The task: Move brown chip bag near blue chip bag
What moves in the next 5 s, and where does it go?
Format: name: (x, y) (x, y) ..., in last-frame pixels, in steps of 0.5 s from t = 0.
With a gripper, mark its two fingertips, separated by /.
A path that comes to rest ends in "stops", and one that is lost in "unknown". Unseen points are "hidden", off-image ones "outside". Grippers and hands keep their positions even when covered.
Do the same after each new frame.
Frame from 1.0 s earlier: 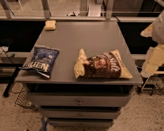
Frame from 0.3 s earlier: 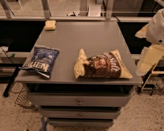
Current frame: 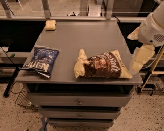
brown chip bag: (102, 65) (102, 65) (102, 65) (99, 65) (90, 61) (78, 54) (66, 47) (63, 45) (61, 47) stops
robot gripper: (132, 73)/(128, 38) (118, 74)/(113, 43) (108, 75)/(104, 52) (101, 67)/(99, 56) (91, 58)/(91, 52) (81, 50)/(80, 44) (70, 41)/(69, 36) (66, 40)/(66, 35) (63, 42)/(63, 37) (63, 44)/(63, 37) (62, 49)/(61, 35)

